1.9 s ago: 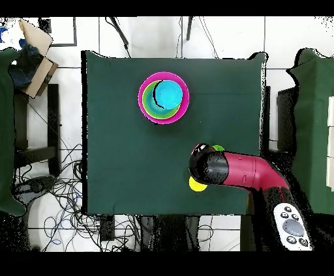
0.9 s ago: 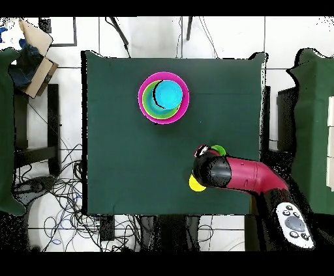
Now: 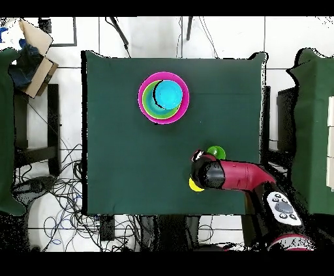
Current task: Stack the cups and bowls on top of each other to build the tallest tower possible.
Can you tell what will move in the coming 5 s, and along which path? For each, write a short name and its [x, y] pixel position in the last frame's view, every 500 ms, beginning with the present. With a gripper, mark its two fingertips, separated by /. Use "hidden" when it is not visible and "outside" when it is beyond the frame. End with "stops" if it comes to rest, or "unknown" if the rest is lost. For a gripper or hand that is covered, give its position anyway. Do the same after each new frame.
gripper: [202, 152]/[210, 158] [204, 151]/[212, 156] [206, 149]/[214, 154] [208, 147]/[216, 152] [209, 145]/[217, 151] [206, 143]/[214, 148] [204, 141]/[212, 147] [202, 141]/[210, 146] [199, 143]/[207, 148] [196, 146]/[204, 151] [197, 148]/[200, 150]

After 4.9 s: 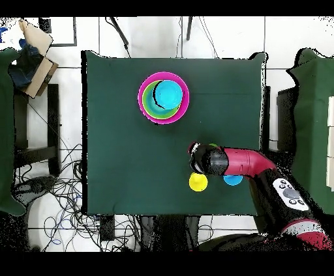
green cup: [211, 152] [212, 150] [213, 145] [215, 147] hidden [197, 154] [186, 137] [182, 117] [174, 100] [169, 90] [172, 85]
gripper: [195, 147]/[202, 151] [201, 148]/[202, 148] [206, 144]/[206, 144] [208, 145]/[208, 145] [206, 149]/[206, 149] [192, 147]/[192, 147] [180, 131]/[180, 131] [176, 110]/[176, 110] [167, 93]/[167, 93] [160, 81]/[160, 81] [160, 76]/[160, 76]

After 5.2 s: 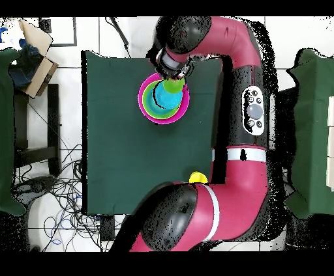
green cup: [174, 84] [178, 84] [182, 85] [184, 86] [184, 87] [182, 85] [181, 83] [178, 86] [176, 91] [176, 93] [175, 95]
gripper: [166, 74]/[166, 74] [171, 76]/[171, 76] [174, 77]/[174, 77] [177, 78]/[177, 78] [177, 78]/[177, 78] [175, 77]/[175, 77] [174, 72]/[174, 72] [171, 77]/[171, 77] [168, 82]/[168, 82] [169, 85]/[169, 85] [167, 87]/[167, 87]

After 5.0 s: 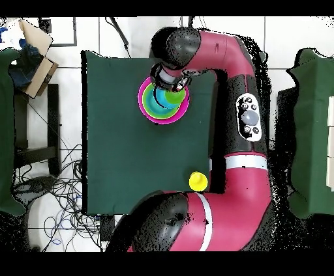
green cup: [175, 95] [168, 97] [164, 101] [164, 102] [169, 102] [172, 103] [172, 103] [169, 103] stops
gripper: [167, 87]/[167, 87] [159, 90]/[159, 90] [155, 94]/[155, 94] [157, 94]/[157, 94] [162, 95]/[162, 95] [165, 96]/[165, 96] [163, 95]/[163, 95] [161, 95]/[161, 95] [159, 94]/[160, 95] [154, 90]/[164, 96] [154, 89]/[163, 95]

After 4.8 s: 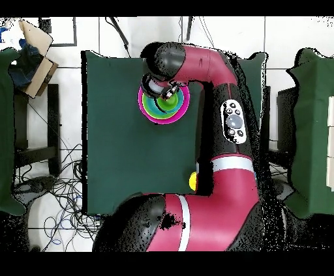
gripper: [154, 89]/[163, 95] [154, 88]/[164, 94] [155, 86]/[165, 93] [156, 96]/[166, 103] [154, 111]/[164, 117] [161, 128]/[171, 134] [175, 147]/[184, 154] [176, 149]/[185, 155] [174, 150]/[183, 155] [182, 155]/[191, 161] [198, 161]/[207, 167]

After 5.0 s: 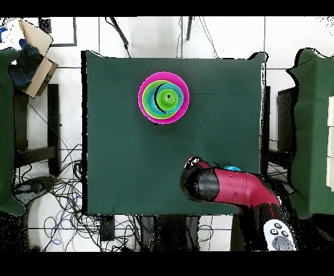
yellow cup: hidden hidden hidden [198, 181] [198, 181] [196, 178] [197, 179] [199, 181] [202, 183] [204, 184] [211, 187]
gripper: [199, 161]/[208, 167] [194, 160]/[203, 165] [185, 162]/[194, 166] [187, 169]/[196, 173] [192, 176]/[201, 180] [189, 170]/[198, 175] [188, 173]/[196, 177] [187, 176]/[196, 180] [191, 178]/[199, 183] [194, 179]/[203, 184] [201, 176]/[209, 181]

